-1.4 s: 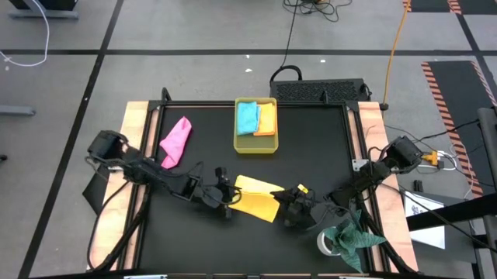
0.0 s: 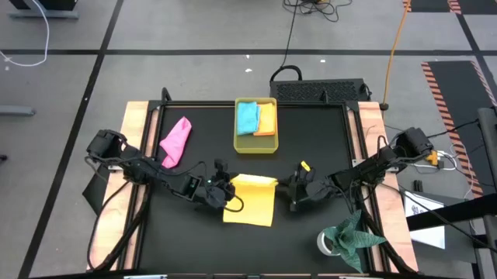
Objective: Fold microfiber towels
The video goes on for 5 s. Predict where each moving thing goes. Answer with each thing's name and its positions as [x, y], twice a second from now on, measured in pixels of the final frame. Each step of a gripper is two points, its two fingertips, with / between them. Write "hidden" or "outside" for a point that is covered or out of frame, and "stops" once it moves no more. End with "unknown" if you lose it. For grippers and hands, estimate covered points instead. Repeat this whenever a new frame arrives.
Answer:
left gripper: [235, 181]/[235, 179] [235, 189]/[234, 186] [234, 196]/[233, 194] [232, 200]/[233, 193] [227, 215]/[231, 195] [224, 216]/[229, 200] [224, 214]/[228, 201] [229, 206]/[231, 198] [236, 196]/[237, 191] [240, 196]/[240, 192] [242, 199]/[242, 196]
right gripper: [276, 184]/[276, 181] [276, 197]/[277, 194] [276, 209]/[277, 206] [275, 215]/[277, 209] [273, 219]/[276, 209] [268, 226]/[270, 222] [267, 222]/[268, 219] [266, 216]/[267, 213] [266, 211]/[267, 209] [265, 216]/[266, 213] [264, 223]/[265, 220]

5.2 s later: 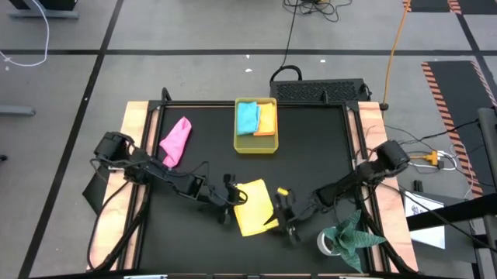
left gripper: [243, 201]/[242, 197] [240, 198]/[240, 194] [239, 196]/[239, 193] [241, 198]/[241, 195] [243, 199]/[243, 196] [239, 206]/[241, 202] [238, 209]/[240, 203] [238, 208]/[240, 201] [238, 206]/[241, 200] [235, 205]/[238, 199] [240, 211]/[241, 208]
right gripper: [264, 226]/[264, 223] [261, 225]/[261, 222] [259, 226]/[259, 223] [262, 227]/[262, 223] [259, 223]/[259, 218] [255, 210]/[255, 206] [252, 205]/[253, 201] [252, 207]/[252, 204] [251, 208]/[252, 205] [248, 208]/[248, 201] [252, 203]/[252, 193]

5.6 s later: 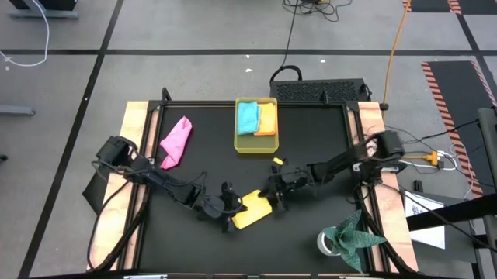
yellow microfiber towel: [251, 209] [248, 209] [243, 208] [240, 207] [242, 209] [245, 206] [247, 203] [249, 201] stops
left gripper: [247, 210]/[247, 207] [236, 214]/[238, 208] [230, 211]/[232, 205] [225, 209]/[228, 202] [223, 209]/[228, 200] [228, 213]/[231, 206] [236, 204]/[239, 198] [244, 195]/[246, 191] [246, 192]/[249, 187] [245, 191]/[250, 185] [242, 188]/[248, 183]
right gripper: [259, 197]/[259, 194] [254, 197]/[254, 194] [253, 197]/[253, 194] [253, 200]/[253, 197] [256, 206]/[256, 203] [259, 201]/[259, 197] [259, 204]/[260, 200] [259, 206]/[260, 203] [260, 212]/[261, 207] [262, 219]/[262, 211] [260, 219]/[257, 210]

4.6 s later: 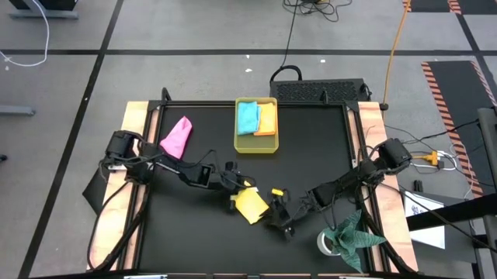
yellow microfiber towel: [250, 203] [249, 199] [250, 196] [253, 169] [257, 141] [258, 139] [257, 150] [256, 147] [256, 145] [256, 140] [256, 127]
left gripper: [245, 191]/[250, 185] [241, 188]/[247, 182] [243, 187]/[248, 181] [236, 185]/[241, 177] [228, 182]/[234, 173] [233, 175]/[239, 162] [242, 166]/[250, 150] [242, 157]/[248, 145] [242, 148]/[245, 141] [243, 136]/[243, 133] [245, 117]/[246, 114]
right gripper: [263, 222]/[261, 214] [259, 219]/[256, 209] [258, 209]/[256, 204] [261, 178]/[260, 173] [264, 147]/[264, 142] [264, 140]/[265, 137] [264, 148]/[265, 144] [266, 146]/[266, 141] [267, 145]/[267, 138] [268, 143]/[268, 133] [267, 139]/[269, 122]

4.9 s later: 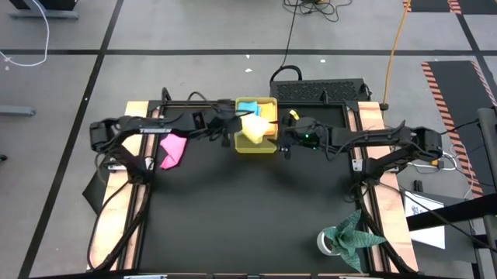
yellow microfiber towel: [256, 128] [260, 123] [262, 122] [262, 124] [262, 133] [262, 139] [261, 145] [259, 149] [259, 150] stops
yellow plastic bin: [256, 126] [256, 126] [256, 126] [256, 126] [256, 126] [255, 129] [257, 132] [259, 133] [260, 134] stops
blue folded towel: [248, 118] [248, 118] [248, 118] [248, 118] [247, 118] [246, 121] [248, 124] [250, 125] [252, 126] stops
orange folded towel: [265, 119] [265, 119] [265, 119] [265, 119] [265, 120] [264, 123] [266, 125] [268, 126] [269, 127] stops
left gripper: [244, 117]/[245, 114] [251, 119]/[251, 116] [254, 123]/[254, 119] [254, 128]/[254, 124] [252, 138]/[252, 134] [252, 143]/[252, 139] [250, 143]/[251, 139] [249, 144]/[251, 139] [249, 146]/[252, 141] [251, 147]/[253, 143] [252, 150]/[254, 145]
right gripper: [267, 139]/[269, 122] [265, 137]/[268, 122] [265, 133]/[265, 125] [269, 133]/[269, 128] [273, 141]/[273, 137] [273, 147]/[273, 141] [272, 152]/[271, 143] [268, 152]/[267, 145] stops

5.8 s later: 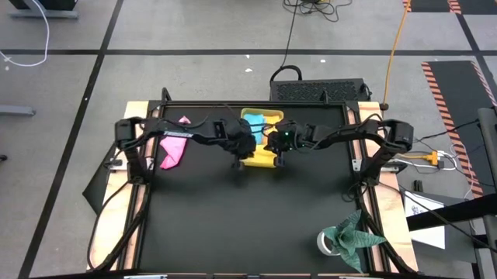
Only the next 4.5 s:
pink microfiber towel: [175, 142] [175, 142] [182, 150] [199, 170] [216, 190] [220, 195] [219, 195] [236, 193] [260, 198] [258, 209]
left gripper: [252, 155]/[255, 148] [211, 158]/[212, 150] [190, 166]/[191, 158] [199, 181]/[201, 174] [209, 195]/[211, 190] [229, 198]/[229, 185] [239, 195]/[240, 188] [248, 194]/[249, 191] [249, 197]/[250, 193] [242, 203]/[243, 198]
right gripper: [265, 150]/[266, 145] [269, 151]/[273, 143] [273, 157]/[279, 149] [279, 170]/[283, 164] [285, 183]/[287, 180] stops

